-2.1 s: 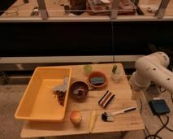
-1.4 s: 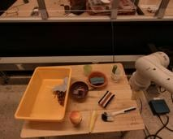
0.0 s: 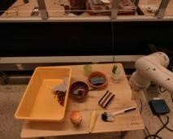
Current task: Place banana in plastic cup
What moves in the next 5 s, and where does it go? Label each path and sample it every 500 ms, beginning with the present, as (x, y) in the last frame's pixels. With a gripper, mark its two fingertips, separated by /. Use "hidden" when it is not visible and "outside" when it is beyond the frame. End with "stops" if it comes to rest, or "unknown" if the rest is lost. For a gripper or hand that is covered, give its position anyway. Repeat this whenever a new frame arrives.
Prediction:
robot's right gripper: (133, 99)/(129, 83) (124, 103)/(117, 87) (113, 116)/(103, 98) (111, 123)/(101, 105) (108, 124)/(98, 108) (105, 123)/(94, 110) (102, 120)/(89, 109) (99, 120)/(86, 111) (98, 121)/(86, 113) (93, 119)/(89, 117) (94, 117)/(91, 115)

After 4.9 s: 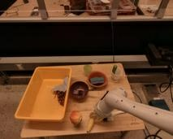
yellow banana: (92, 121) (96, 113) (98, 100) (98, 90) (97, 89) (97, 78) (96, 63) (92, 58) (92, 58) (91, 64) (90, 64)
robot's right gripper: (93, 118)/(90, 116) (99, 110)/(96, 107) (100, 96)/(98, 93) (100, 88)/(98, 85) (100, 88)/(98, 85) (101, 76)/(99, 73) (99, 61)/(97, 58) (95, 56)/(93, 53) (95, 57)/(94, 54) (94, 61)/(93, 59) (93, 62)/(92, 59)

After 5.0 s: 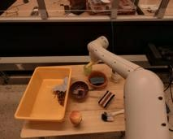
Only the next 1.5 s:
yellow banana: (90, 64) (89, 64) (93, 66) (95, 67)
robot's right gripper: (93, 62)/(92, 59) (94, 66)/(88, 56) (95, 67)/(88, 55) (96, 66)/(89, 55)

